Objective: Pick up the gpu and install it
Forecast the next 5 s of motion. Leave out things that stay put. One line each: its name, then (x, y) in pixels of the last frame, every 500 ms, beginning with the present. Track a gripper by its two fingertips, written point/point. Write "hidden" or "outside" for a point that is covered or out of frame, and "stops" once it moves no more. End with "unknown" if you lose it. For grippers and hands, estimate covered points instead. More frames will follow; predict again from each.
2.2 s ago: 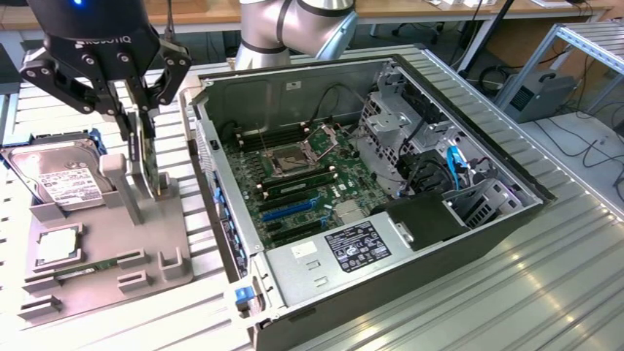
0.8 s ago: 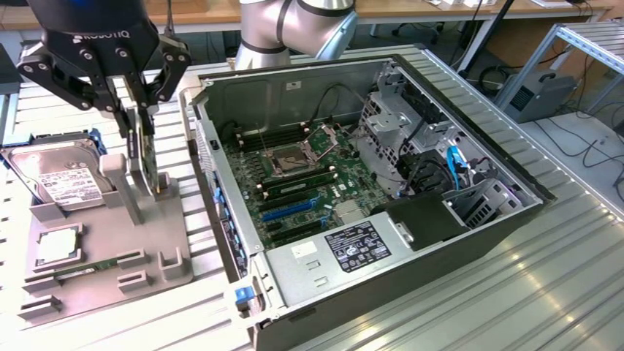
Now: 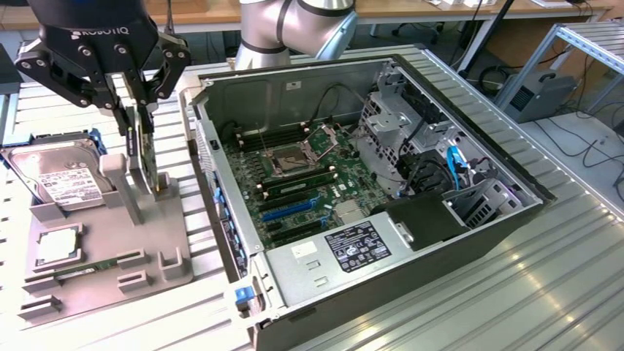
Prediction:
graphics card: (142, 143) (143, 143) (144, 143) (145, 143) (149, 143) (153, 142) (158, 141) (161, 141) (163, 140) stops
gripper: (147, 127)/(130, 130) (147, 127)/(130, 130) (147, 127)/(130, 130) (150, 128)/(133, 130) (154, 127)/(136, 130) (158, 127)/(141, 129) (162, 126)/(146, 128) (165, 126)/(149, 128) (167, 126)/(151, 128) stops

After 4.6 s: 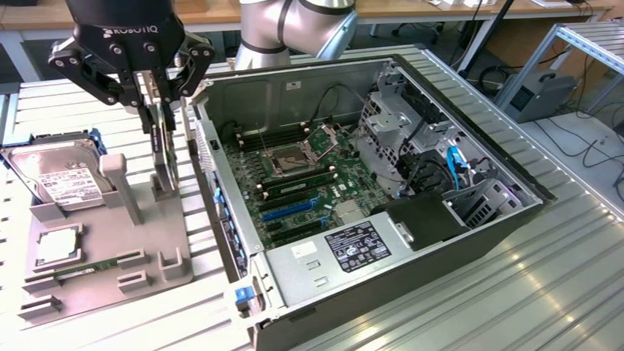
graphics card: (165, 140) (167, 140) (169, 139) (170, 139) (173, 139) (176, 138) (180, 138) (182, 137) (186, 137) (189, 136) (193, 135)
gripper: (169, 125)/(153, 128) (171, 125)/(154, 127) (172, 125)/(156, 127) (175, 125)/(158, 127) (177, 124)/(161, 126) (180, 124)/(164, 126) (183, 124)/(167, 126) (186, 123)/(170, 125) (189, 123)/(173, 125) (192, 122)/(176, 125) (194, 122)/(178, 124)

